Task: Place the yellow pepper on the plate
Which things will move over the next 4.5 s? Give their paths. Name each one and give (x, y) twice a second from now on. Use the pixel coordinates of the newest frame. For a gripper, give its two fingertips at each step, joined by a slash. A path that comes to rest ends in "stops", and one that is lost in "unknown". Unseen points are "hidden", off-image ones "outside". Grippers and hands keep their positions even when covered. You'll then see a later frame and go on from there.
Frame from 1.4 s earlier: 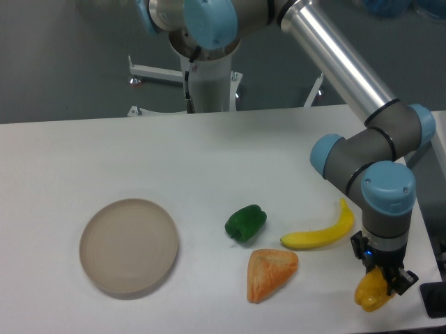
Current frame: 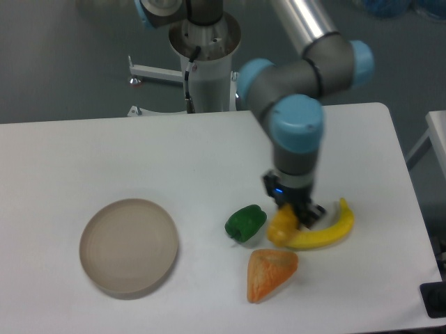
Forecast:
yellow pepper: (284, 225) (224, 211) (177, 222) (139, 231) (133, 234) stops
gripper: (299, 222)/(286, 211) (231, 200)/(218, 191) (174, 210)/(161, 203) (147, 227)/(135, 219) (140, 230)/(128, 222) (140, 230)/(129, 222) (142, 230)/(127, 220) (149, 233)/(120, 214) (189, 229)/(157, 210) (263, 223)/(231, 201)

